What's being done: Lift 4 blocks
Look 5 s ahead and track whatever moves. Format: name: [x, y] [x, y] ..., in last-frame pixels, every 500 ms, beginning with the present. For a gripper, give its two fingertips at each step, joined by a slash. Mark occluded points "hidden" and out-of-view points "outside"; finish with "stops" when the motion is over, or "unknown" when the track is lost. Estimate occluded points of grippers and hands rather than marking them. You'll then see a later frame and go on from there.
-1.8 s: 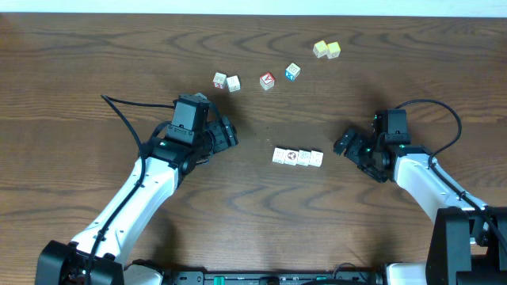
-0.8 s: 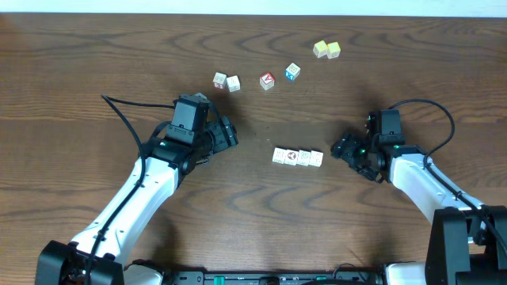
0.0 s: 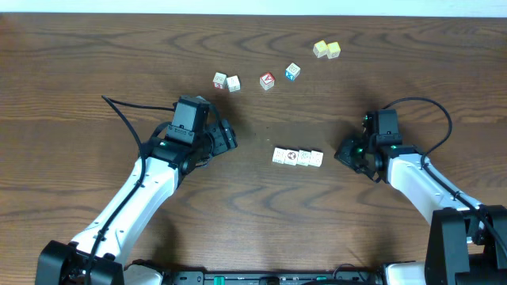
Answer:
robot's right gripper: [341, 154]/[341, 154] [340, 135]/[340, 135] [319, 134]/[319, 134] [315, 140]/[315, 140] [313, 143]/[313, 143] [312, 145]/[312, 145] [311, 147]/[311, 147] [310, 147]/[310, 147] [310, 146]/[310, 146] [306, 147]/[306, 147] [303, 146]/[303, 146]

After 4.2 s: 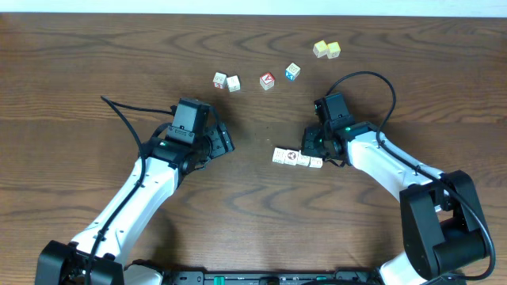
robot's left gripper: [202, 148]/[228, 137] [202, 148]/[228, 137] [202, 148]/[228, 137] [218, 144]/[245, 140] [233, 140]/[257, 142] [242, 137]/[243, 137] [259, 146]/[260, 146] [263, 153]/[264, 152] [269, 157]/[270, 157] [268, 152]/[269, 152] [273, 156]/[274, 156]
robot's right gripper: [310, 146]/[310, 146] [303, 147]/[303, 147] [303, 146]/[303, 146] [330, 136]/[330, 136] [367, 151]/[369, 153] [360, 157]/[360, 157] [340, 162]/[340, 162] [326, 161]/[326, 161] stops

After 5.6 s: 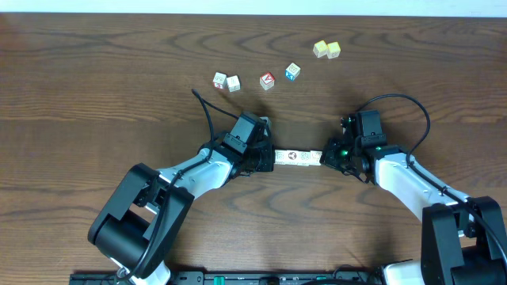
robot's left gripper: [272, 158]/[273, 158] [272, 159]/[273, 159] [274, 160]/[275, 160] [274, 161]/[275, 161] [275, 161]/[276, 161] [266, 157]/[267, 157] [246, 140]/[266, 137] [239, 138]/[263, 133] stops
robot's right gripper: [323, 155]/[323, 155] [323, 155]/[323, 155] [324, 154]/[324, 154] [325, 156]/[325, 156] [329, 162]/[329, 162] [334, 162]/[337, 163] [337, 130]/[337, 130] [316, 132]/[316, 132] [314, 139]/[314, 139] [314, 142]/[314, 142] [315, 143]/[315, 143]

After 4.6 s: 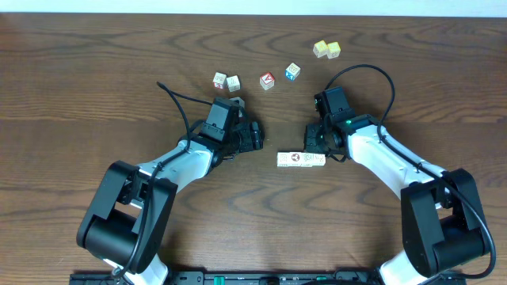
robot's right gripper: [314, 142]/[314, 142] [315, 145]/[315, 145] [314, 145]/[314, 145] [315, 146]/[315, 146] [315, 147]/[315, 147] [315, 148]/[315, 148] [315, 148]/[315, 148] [320, 145]/[320, 145] [339, 154]/[339, 154] [333, 160]/[333, 160] [330, 161]/[330, 161]

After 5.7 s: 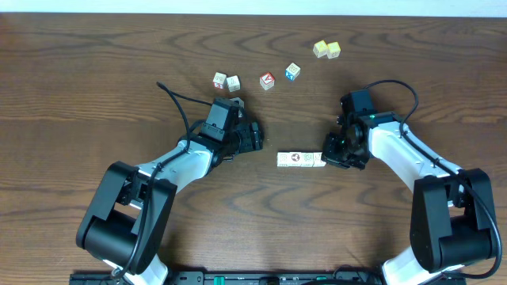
robot's right gripper: [329, 161]/[329, 161] [328, 161]/[328, 161] [328, 162]/[328, 162] [328, 163]/[328, 163] [327, 163]/[327, 163] [327, 163]/[327, 163] [327, 163]/[327, 163] [345, 163]/[354, 168] [354, 139]/[383, 157] [359, 132]/[389, 150] [361, 130]/[391, 149]

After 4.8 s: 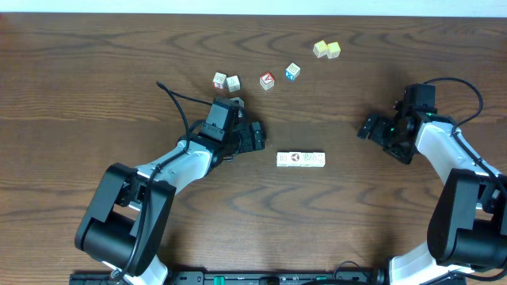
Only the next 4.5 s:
robot's left gripper: [236, 139]/[264, 134] [236, 139]/[264, 134] [229, 135]/[258, 132] [224, 134]/[253, 130] [224, 134]/[253, 130] [225, 134]/[255, 130] [234, 139]/[262, 135] [183, 134]/[199, 129] [211, 143]/[212, 143] [245, 151]/[246, 151]
robot's right gripper: [361, 132]/[391, 149] [361, 130]/[391, 149] [361, 130]/[390, 149] [361, 130]/[390, 149] [361, 130]/[390, 149] [359, 129]/[387, 149] [351, 129]/[377, 150] [361, 124]/[386, 143] [348, 146]/[348, 146] [339, 150]/[339, 150]

